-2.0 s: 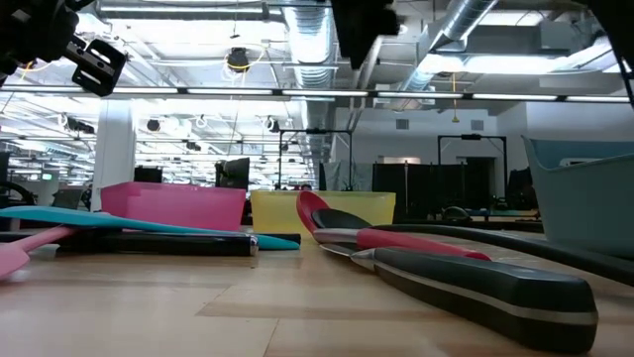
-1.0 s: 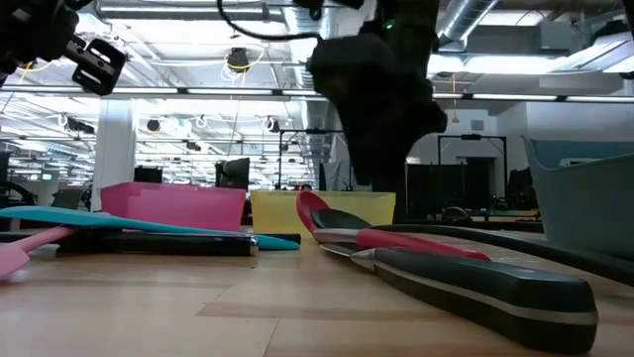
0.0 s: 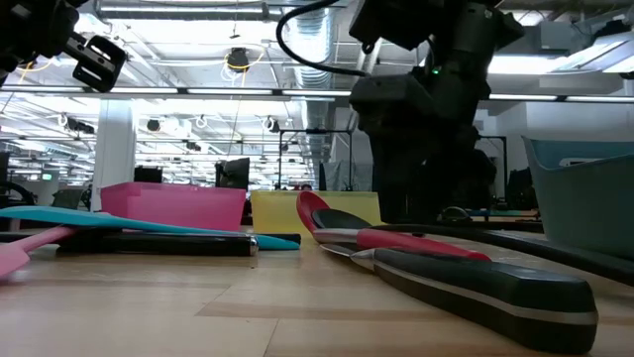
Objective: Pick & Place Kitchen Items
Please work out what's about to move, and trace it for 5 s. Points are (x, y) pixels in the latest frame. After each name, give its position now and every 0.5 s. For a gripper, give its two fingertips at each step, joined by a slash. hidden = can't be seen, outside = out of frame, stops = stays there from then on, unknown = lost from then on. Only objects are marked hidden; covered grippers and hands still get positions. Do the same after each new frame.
black spoon: (475, 239) (479, 236) (485, 235) (472, 221) (458, 207) (538, 94) (599, 78) (621, 129) hidden hidden hidden
robot's right gripper: (382, 222)/(410, 234) (388, 235)/(415, 243) (397, 251)/(421, 255) (412, 259)/(418, 259) (382, 212)/(389, 214) (475, 77)/(480, 84) outside outside outside outside outside

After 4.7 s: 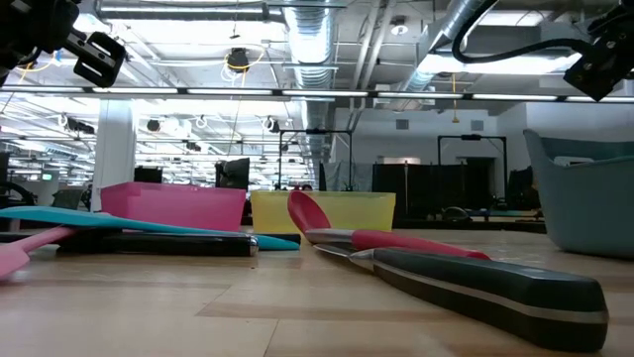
red spoon with steel neck: (367, 237) (367, 237) (367, 237) (367, 237) (366, 237) (365, 237) (376, 237) (369, 226) (330, 230) stops
utensil with plain black handle: (203, 238) (203, 238) (203, 238) (203, 238) (203, 237) (202, 231) (202, 231) (202, 231) (189, 233) (187, 238) (187, 238)
robot's right gripper: outside outside (499, 49)/(520, 81) (349, 160)/(379, 176) (303, 203)/(335, 211) (306, 248)/(331, 250) (319, 246)/(327, 246) (315, 168)/(316, 168) (326, 92)/(326, 92) (321, 96)/(338, 120) (292, 146)/(314, 168)

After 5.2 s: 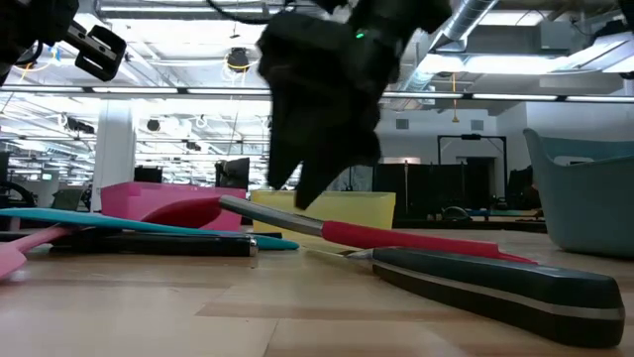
red spoon with steel neck: (330, 230) (321, 223) (318, 196) (355, 95) (471, 23) (584, 55) (599, 81) (614, 107) (620, 129) (621, 149) (624, 161)
knife with steel-striped black handle: (484, 288) (482, 288) (476, 289) (469, 291) stops
robot's right gripper: (269, 185)/(295, 202) (276, 252)/(301, 255) (295, 250)/(300, 251) (311, 112)/(315, 117) (502, 25)/(505, 30) outside outside outside outside outside outside

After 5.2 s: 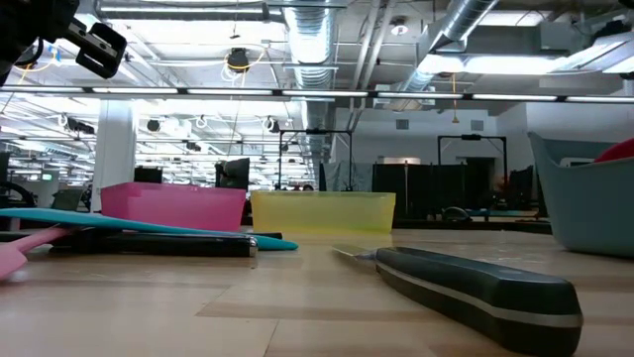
robot's right gripper: outside outside outside outside outside outside outside outside outside outside outside/(233, 36)

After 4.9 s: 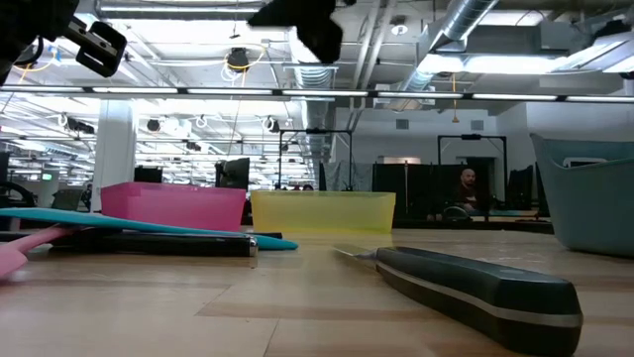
utensil with plain black handle: (187, 238) (187, 238) (187, 238) (187, 238) (182, 235) (170, 234) stops
robot's right gripper: outside/(248, 17) (139, 41)/(157, 70) (91, 148)/(118, 155) (99, 215)/(128, 211) (104, 247)/(124, 243) (105, 247)/(121, 243) (103, 240)/(119, 238) (99, 237)/(115, 237) (97, 237)/(115, 236) (95, 236)/(116, 235) (98, 234)/(111, 234)

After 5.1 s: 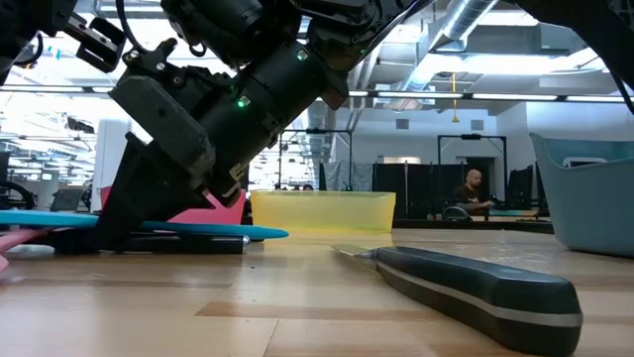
teal spatula: (122, 223) (120, 223) (117, 223) (115, 223) (115, 223) (127, 187) (211, 89) (330, 17) (376, 1) (321, 45) (311, 80)
black knife with chrome end cap: (144, 243) (141, 243) (138, 244) (135, 244) (129, 245) (123, 247) stops
robot's right gripper: (97, 234)/(111, 234) (85, 189)/(86, 189) (92, 189)/(94, 189) (93, 200)/(117, 204) (105, 243)/(119, 240) (116, 246)/(119, 246) (196, 122)/(198, 123) outside outside (293, 51)/(292, 53) (317, 60)/(316, 61)

